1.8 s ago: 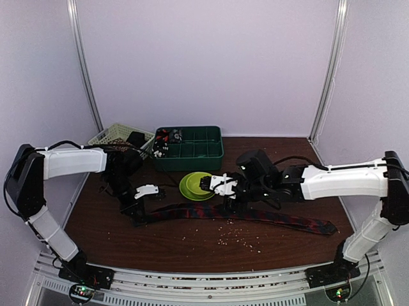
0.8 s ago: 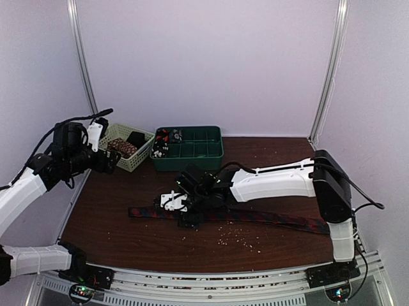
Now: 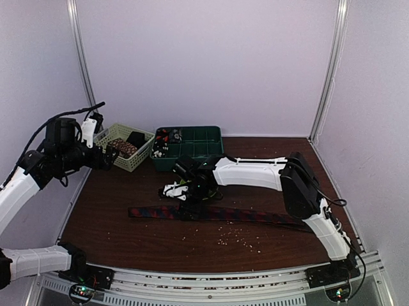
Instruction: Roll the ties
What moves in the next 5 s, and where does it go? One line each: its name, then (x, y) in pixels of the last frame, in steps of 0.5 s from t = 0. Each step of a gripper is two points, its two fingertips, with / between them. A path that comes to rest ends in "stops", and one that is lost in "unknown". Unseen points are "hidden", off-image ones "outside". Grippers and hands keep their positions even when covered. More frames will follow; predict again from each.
red and navy striped tie: (243, 215) (240, 220) (236, 223) (236, 223) (236, 223) (236, 223) (240, 222) (248, 221) stops
robot's left gripper: (96, 146)/(119, 152) (100, 148)/(122, 155) (112, 165)/(132, 172) (126, 177)/(144, 186) (143, 187)/(161, 198) (146, 184)/(164, 195) (144, 184)/(163, 194) (144, 183)/(162, 194) (162, 212)/(172, 224) (157, 226)/(161, 231) (156, 225)/(156, 226)
robot's right gripper: (183, 220)/(187, 201) (184, 219)/(186, 213) (179, 230)/(182, 222) (208, 189)/(222, 179) (267, 212)/(280, 219) (274, 220)/(283, 228) (294, 220)/(296, 222) (294, 198)/(301, 204) (256, 204)/(265, 208) (268, 216)/(275, 221) (275, 213)/(283, 218)

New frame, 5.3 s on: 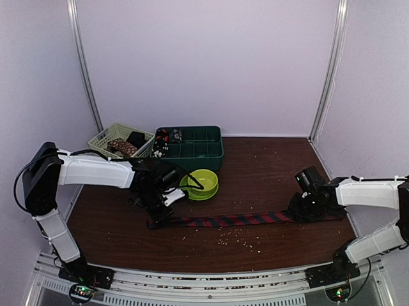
red and navy striped tie: (254, 219) (281, 217) (283, 216) (284, 216) (284, 216) (284, 216) (284, 215) (283, 217) stops
robot's left gripper: (165, 220)/(167, 223) (181, 205)/(188, 214) (191, 199)/(199, 210) (168, 158)/(188, 174) (180, 196)/(195, 203) (192, 211)/(200, 212) (198, 212)/(199, 212) (194, 214)/(195, 214) (180, 212)/(193, 214) (194, 201)/(209, 203) (208, 217)/(222, 214)
robot's right gripper: (289, 210)/(297, 216) (318, 211)/(326, 216) (313, 187)/(325, 193) (279, 133)/(300, 135) (241, 180)/(253, 162) (234, 214)/(238, 195) (231, 220)/(233, 203) (228, 224)/(229, 214) (223, 227)/(224, 216) (228, 177)/(242, 154) (258, 156)/(274, 150)

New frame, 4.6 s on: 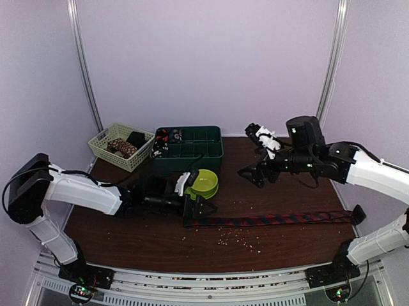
robot's left gripper: (202, 207)/(216, 209) (207, 219)/(220, 214) (207, 217)/(216, 209) (183, 187)/(199, 185) (161, 188)/(181, 194) (159, 192)/(179, 200) (163, 203)/(181, 210) (180, 208)/(191, 212) (190, 218)/(191, 218) (202, 219)/(203, 219) (201, 221)/(201, 221)
robot's right gripper: (238, 172)/(254, 152) (254, 157)/(270, 153) (251, 157)/(263, 160) (226, 177)/(235, 186) (206, 202)/(217, 214) (216, 202)/(223, 216) (204, 200)/(214, 213) (203, 193)/(211, 201) (226, 192)/(237, 194) (242, 191)/(253, 193) (242, 204)/(246, 205)

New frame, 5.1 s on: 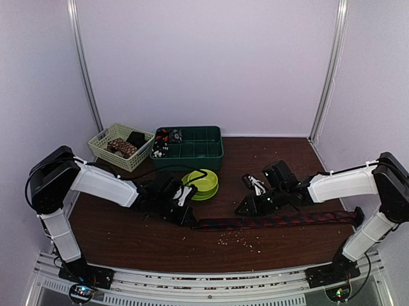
robot's left gripper: (195, 222)/(195, 222) (184, 221)/(184, 221) (170, 212)/(181, 216) (166, 214)/(179, 217) (164, 214)/(174, 216) (171, 215)/(179, 217) (173, 221)/(181, 221) (179, 223)/(183, 223) (189, 214)/(189, 214) (197, 210)/(198, 210) (214, 213)/(215, 213)
robot's right gripper: (235, 212)/(239, 212) (223, 214)/(232, 208) (205, 225)/(210, 208) (207, 234)/(209, 217) (206, 234)/(207, 223) (209, 208)/(214, 201) (205, 222)/(205, 222) (207, 227)/(207, 227) (205, 226)/(205, 226) (212, 217)/(214, 217) (228, 212)/(235, 214)

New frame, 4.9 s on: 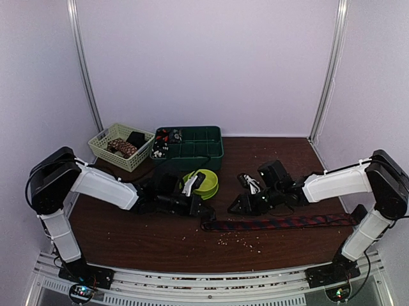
robot's left gripper: (213, 211)/(213, 211) (216, 216)/(221, 215) (220, 216)/(220, 215) (220, 215)/(220, 214) (202, 198)/(212, 208) (209, 213)/(214, 234) (215, 222)/(217, 233) (211, 225)/(211, 234) (194, 202)/(203, 225) (191, 193)/(208, 202) (211, 216)/(223, 214)
robot's right gripper: (228, 211)/(234, 212) (225, 214)/(232, 216) (219, 218)/(226, 220) (221, 222)/(222, 223) (224, 222)/(224, 222) (222, 221)/(222, 221) (221, 220)/(221, 220) (221, 224)/(221, 224) (224, 225)/(224, 225) stops

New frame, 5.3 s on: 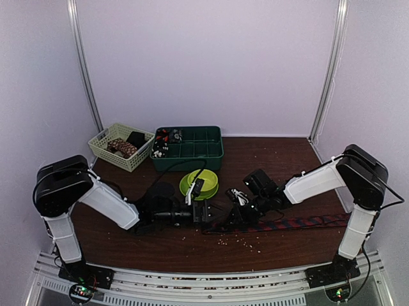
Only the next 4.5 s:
robot's left gripper: (217, 217)/(227, 212) (217, 225)/(224, 214) (207, 208)/(222, 208) (206, 213)/(214, 231) (210, 223)/(213, 235) (212, 227)/(213, 233) (212, 226)/(213, 234) (204, 225)/(207, 238) (206, 225)/(208, 234) (218, 217)/(220, 225)
robot's right gripper: (225, 226)/(225, 226) (225, 226)/(225, 226) (225, 226)/(225, 226) (225, 226)/(225, 226) (226, 226)/(226, 226) (226, 216)/(230, 217) (221, 226)/(221, 226) stops

